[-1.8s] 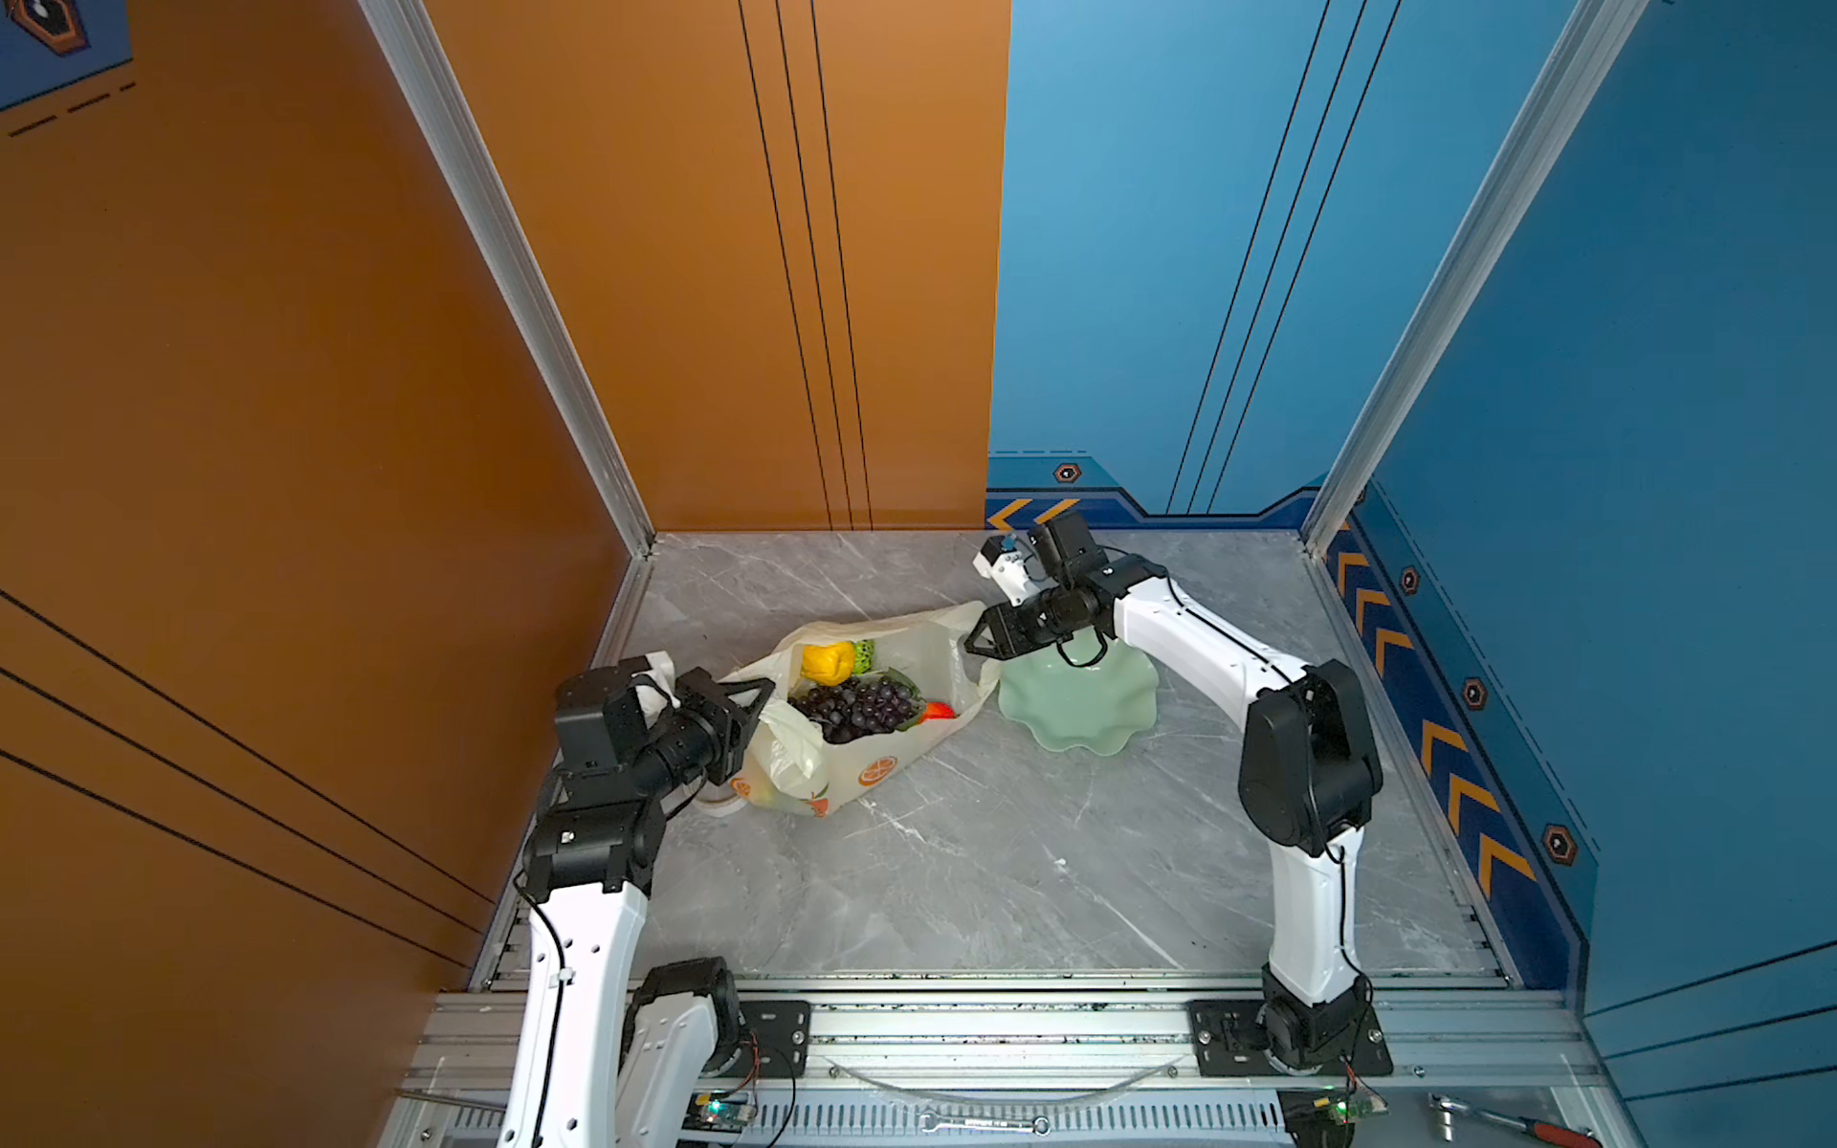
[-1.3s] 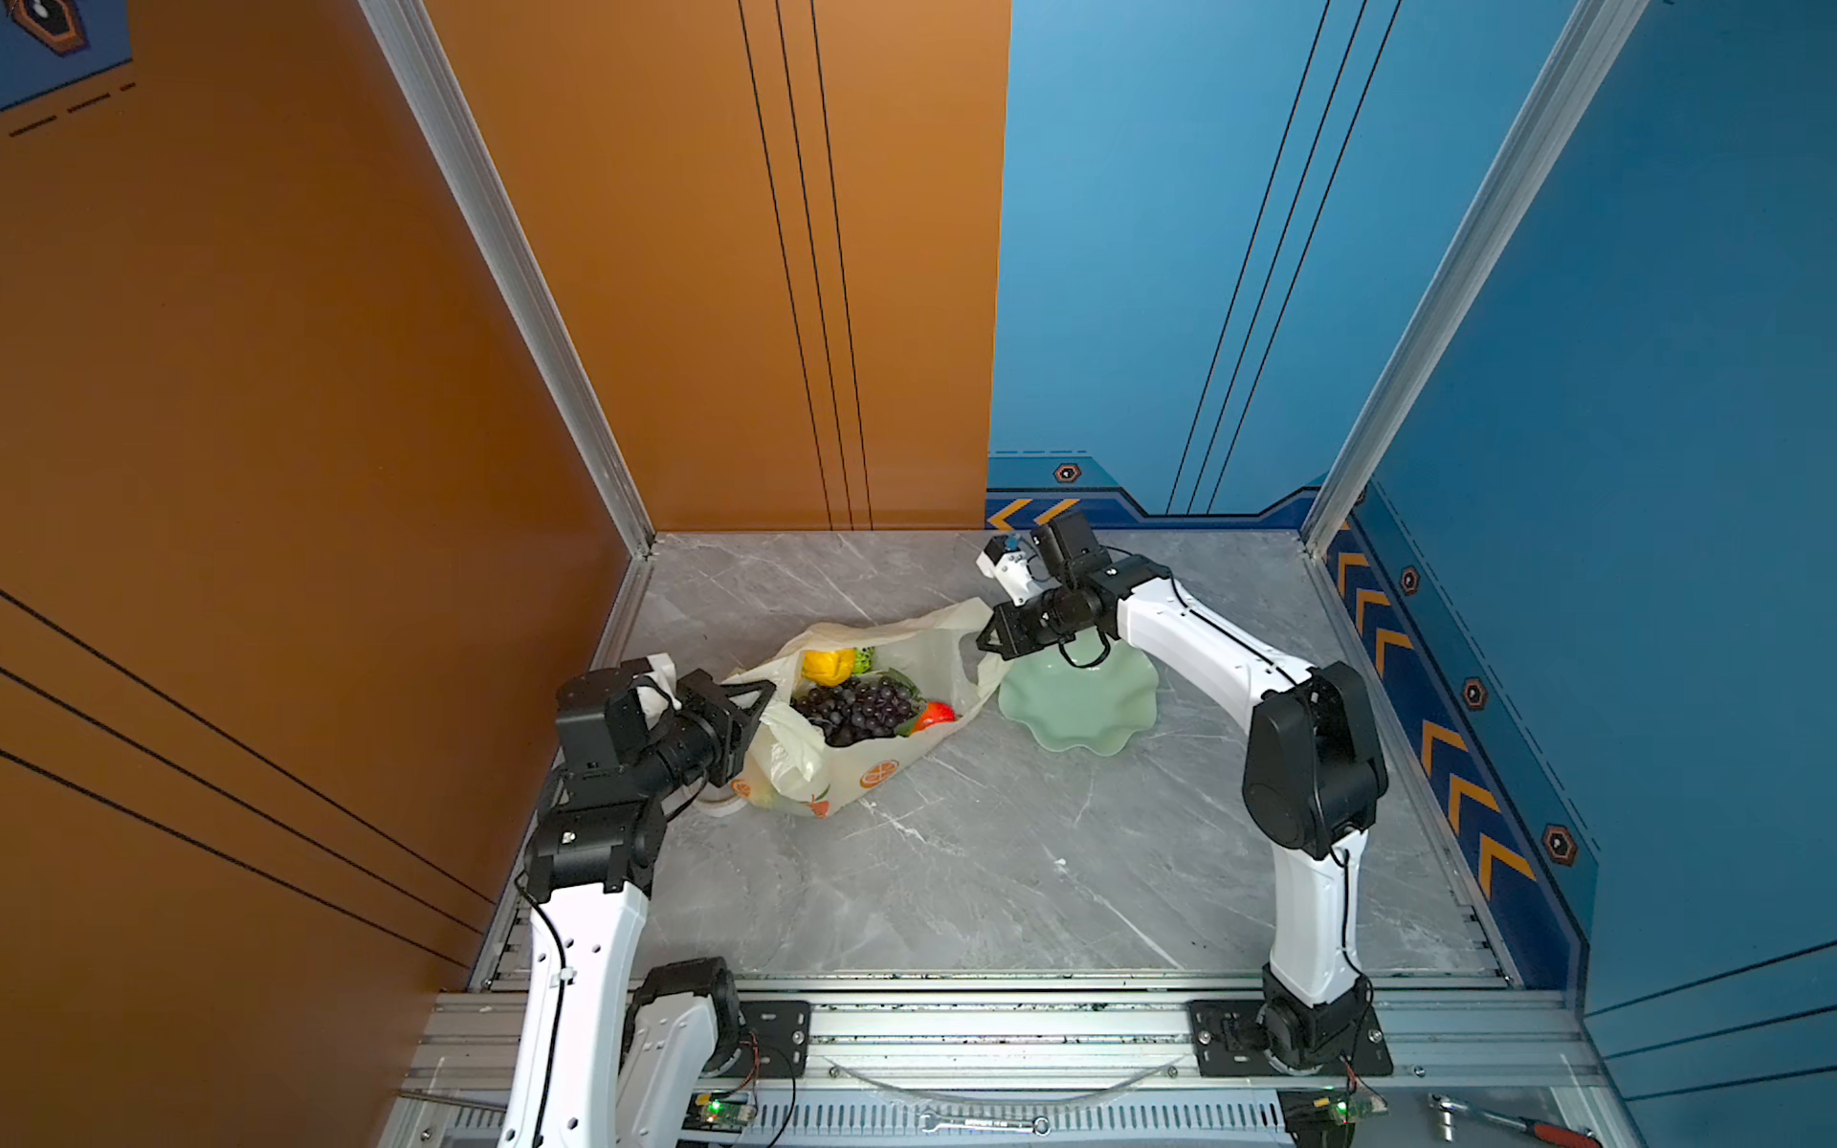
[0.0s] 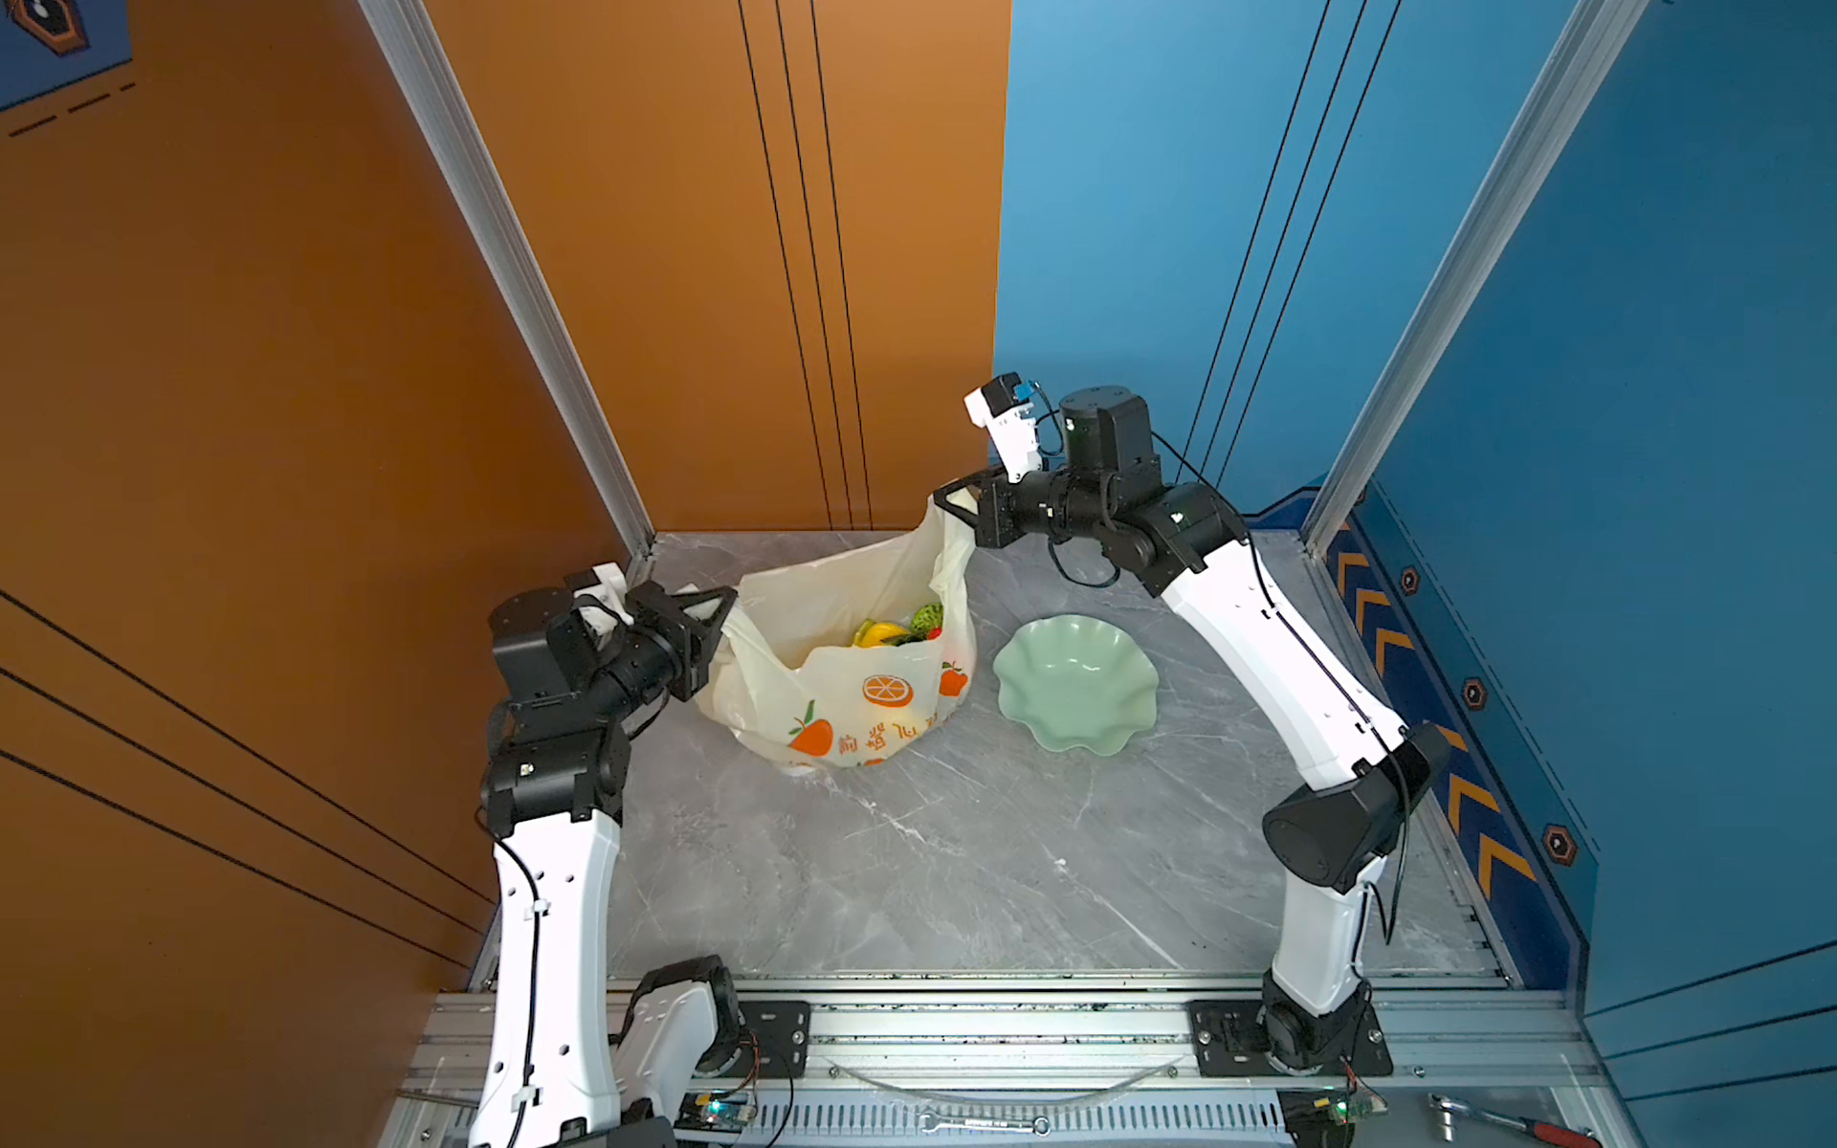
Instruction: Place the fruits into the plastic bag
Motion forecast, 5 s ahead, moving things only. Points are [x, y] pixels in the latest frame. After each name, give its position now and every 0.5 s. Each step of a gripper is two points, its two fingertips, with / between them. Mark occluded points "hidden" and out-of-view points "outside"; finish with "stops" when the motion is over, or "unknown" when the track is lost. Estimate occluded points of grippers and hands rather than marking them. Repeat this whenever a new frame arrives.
plastic bag with orange fruit print: [841, 654] [815, 600] [857, 606] [867, 617] [874, 579] [898, 595] [885, 588] [878, 594] [855, 631] [844, 654] [856, 656]
yellow fruit: [881, 634] hidden hidden [976, 683] [919, 590] [968, 640] [925, 598] [897, 593] [880, 618] [867, 630] [869, 637]
clear tape roll: hidden [804, 726] [804, 726] [804, 726] [804, 726] [804, 726] [804, 726] [804, 726] [794, 738] [781, 748] [775, 752]
left gripper: [735, 588]/[738, 594] [683, 471]/[689, 479] [718, 493]/[722, 500] [743, 505]/[746, 511] [753, 484]/[756, 492] [769, 487]/[772, 494] [782, 497]/[784, 503] [791, 541]/[793, 546] [744, 612]/[747, 618] [720, 638]/[723, 643] [779, 586]/[782, 592]
right gripper: [933, 491]/[936, 499] [933, 436]/[936, 445] [923, 419]/[926, 427] [916, 416]/[918, 425] [935, 414]/[938, 422] [941, 413]/[944, 422] [928, 420]/[931, 429] [913, 449]/[916, 458] [902, 487]/[905, 496] [898, 507]/[901, 516] [921, 525]/[924, 533]

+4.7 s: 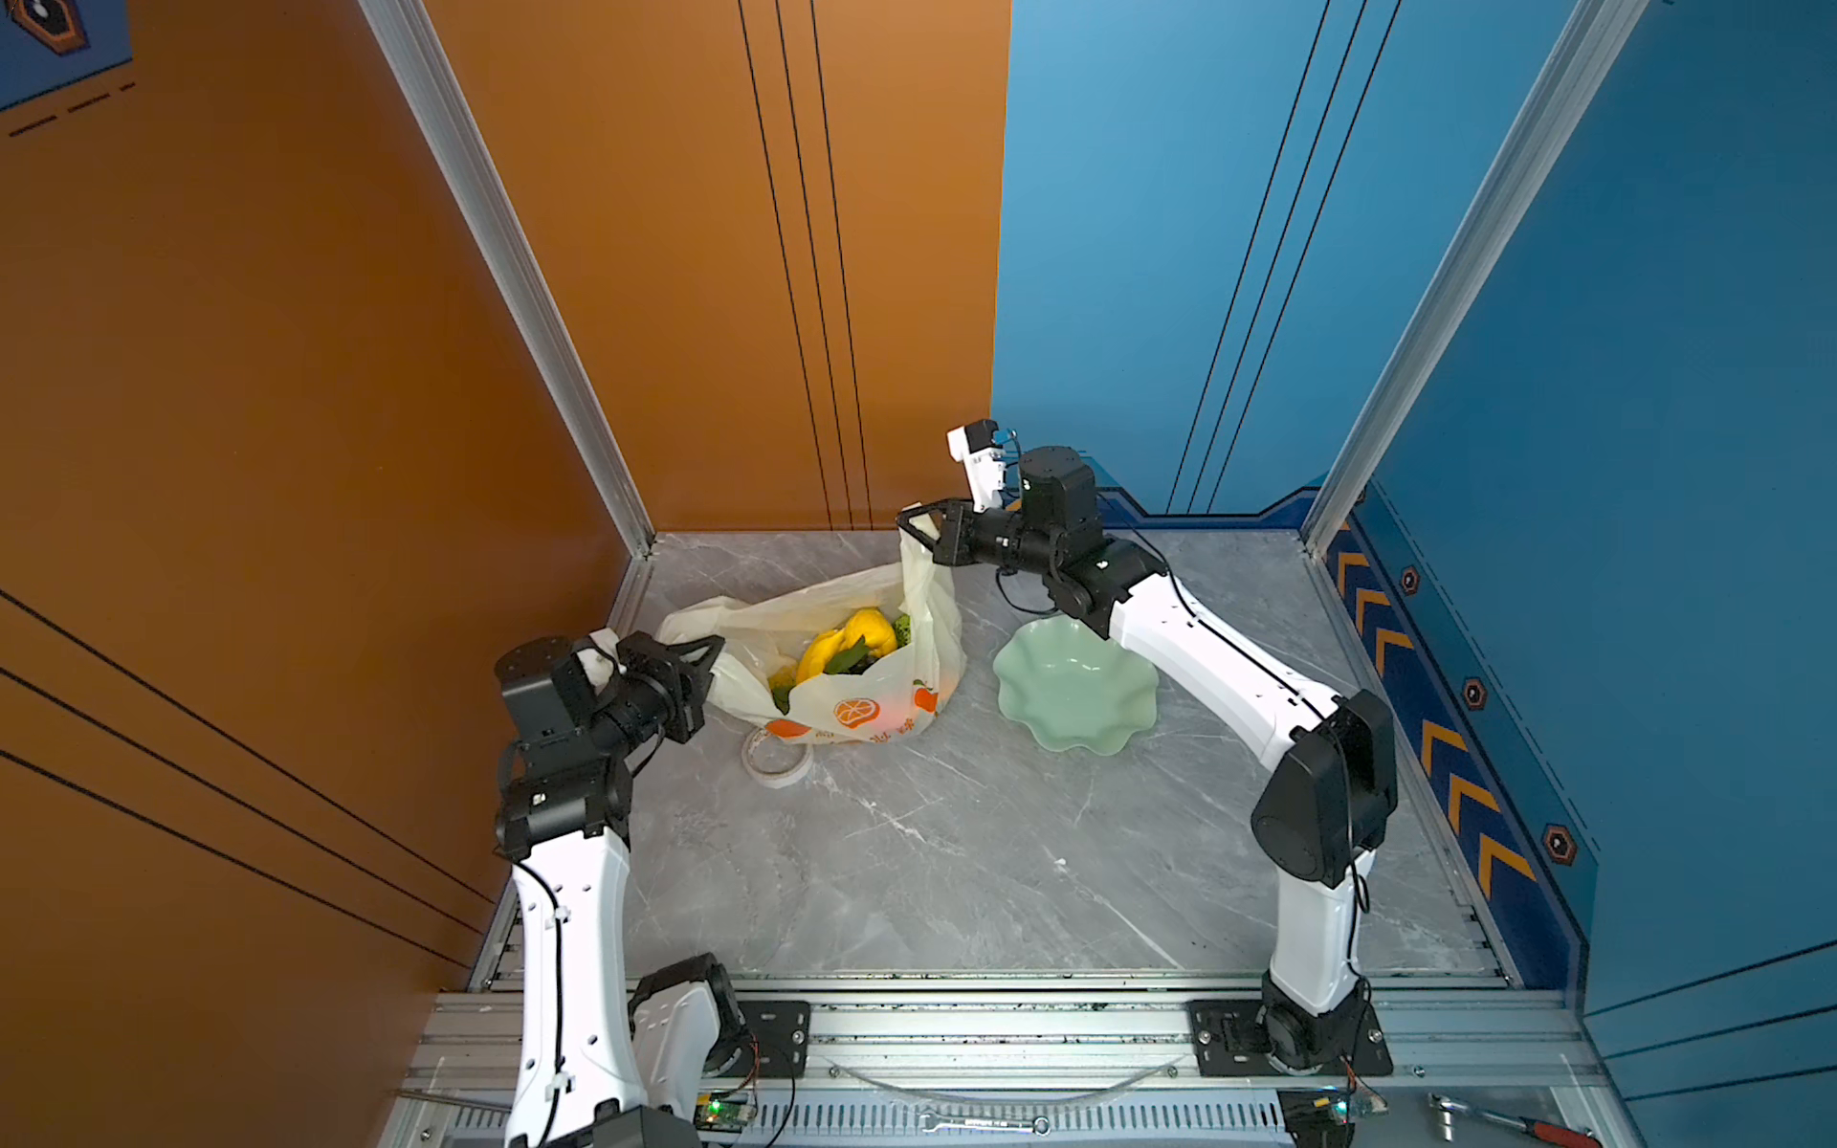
yellow fruit: [864, 631] [873, 640] [870, 657] [844, 692] [835, 704] stops
left gripper: [720, 634]/[723, 640] [818, 554]/[821, 560] [847, 560]/[835, 591] [835, 545]/[817, 597] [781, 545]/[817, 587] [742, 541]/[771, 596] [714, 543]/[737, 602] [700, 592]/[735, 656] [678, 604]/[721, 674] [685, 656]/[725, 716] [700, 685]/[737, 742]
right gripper: [898, 511]/[901, 519] [936, 534]/[939, 542] [921, 560]/[927, 568] [919, 538]/[925, 548] [932, 530]/[941, 548] [984, 522]/[1009, 560] [1110, 526]/[1124, 583] [1264, 530]/[1248, 595] [1301, 587]/[1276, 643] [1266, 654]/[1246, 703] [1247, 671]/[1231, 717]

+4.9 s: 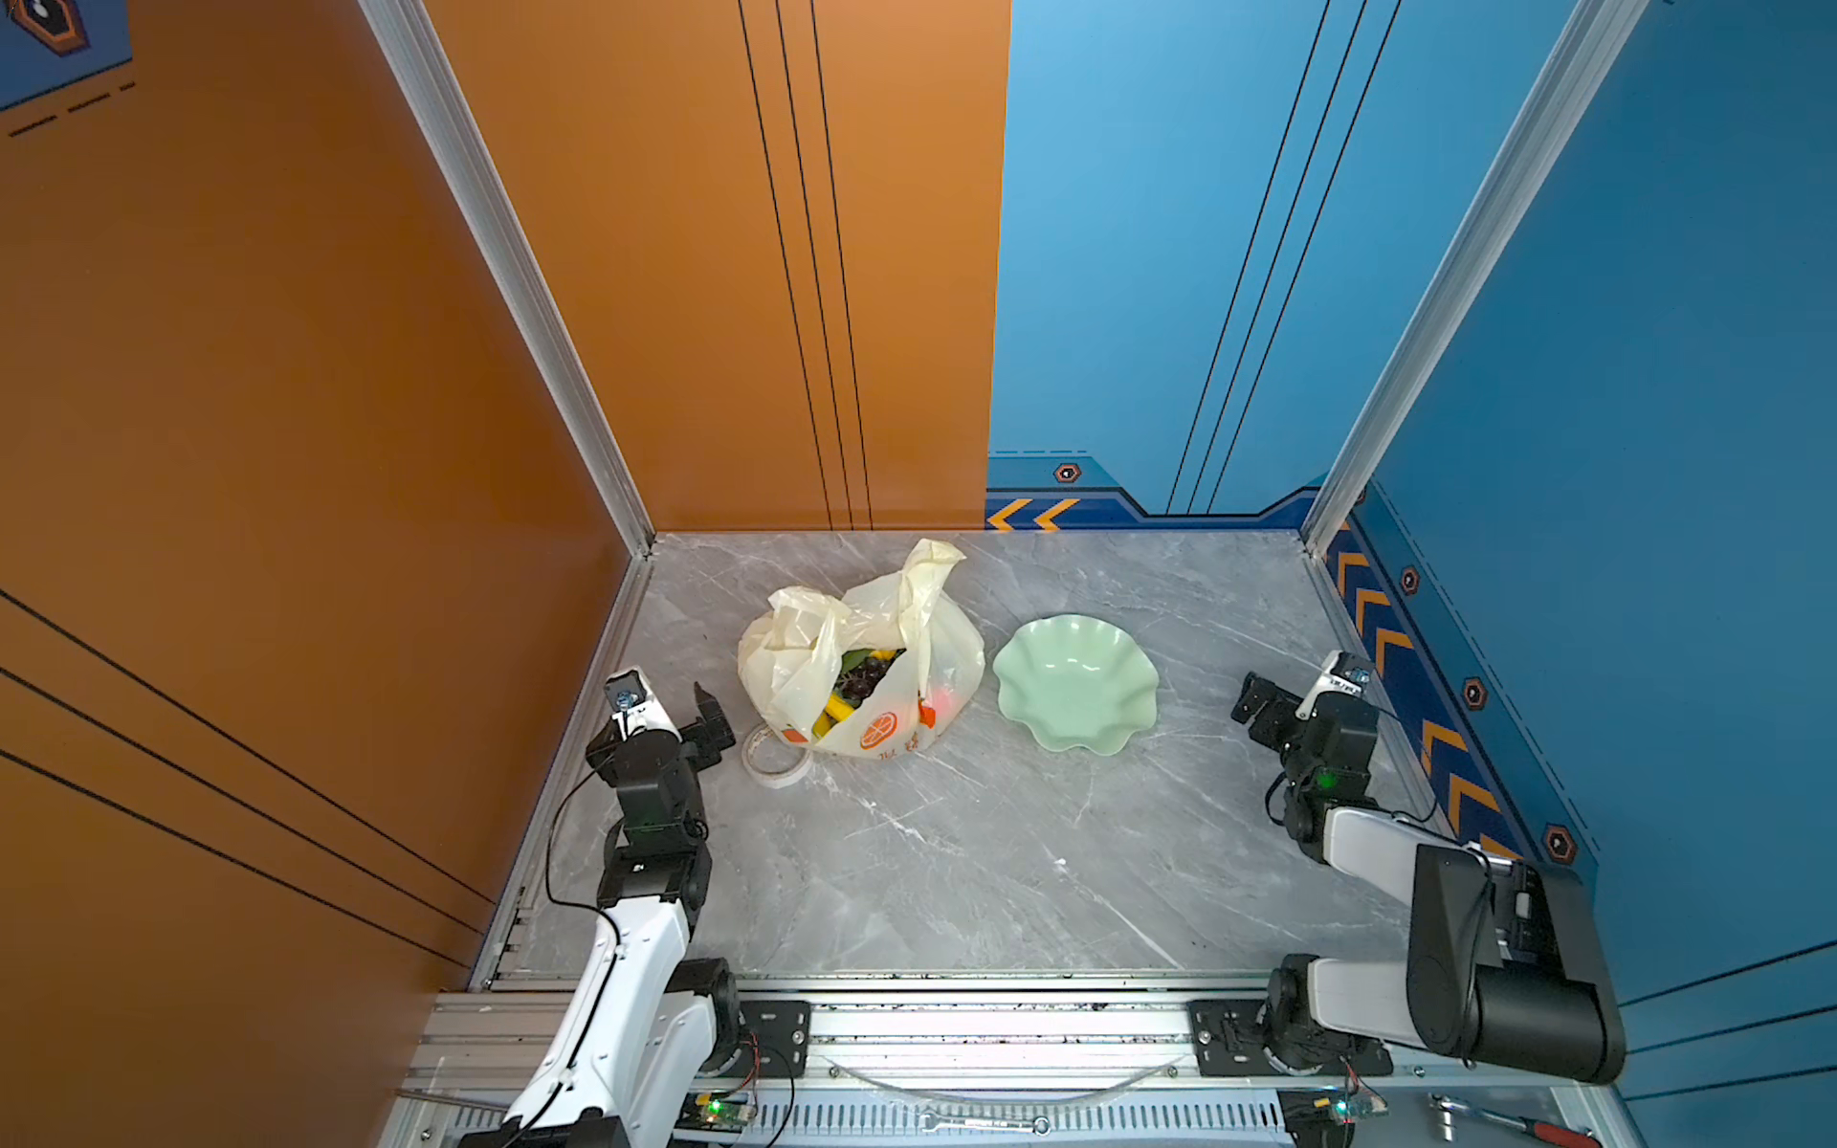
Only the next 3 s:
left gripper: [698, 683]/[735, 740] [715, 697]/[749, 755] [755, 706]/[778, 755] stops
right gripper: [1249, 672]/[1231, 717] [1240, 669]/[1226, 715] [1226, 672]/[1214, 717] [1205, 679]/[1197, 729] [1190, 678]/[1183, 731] stops

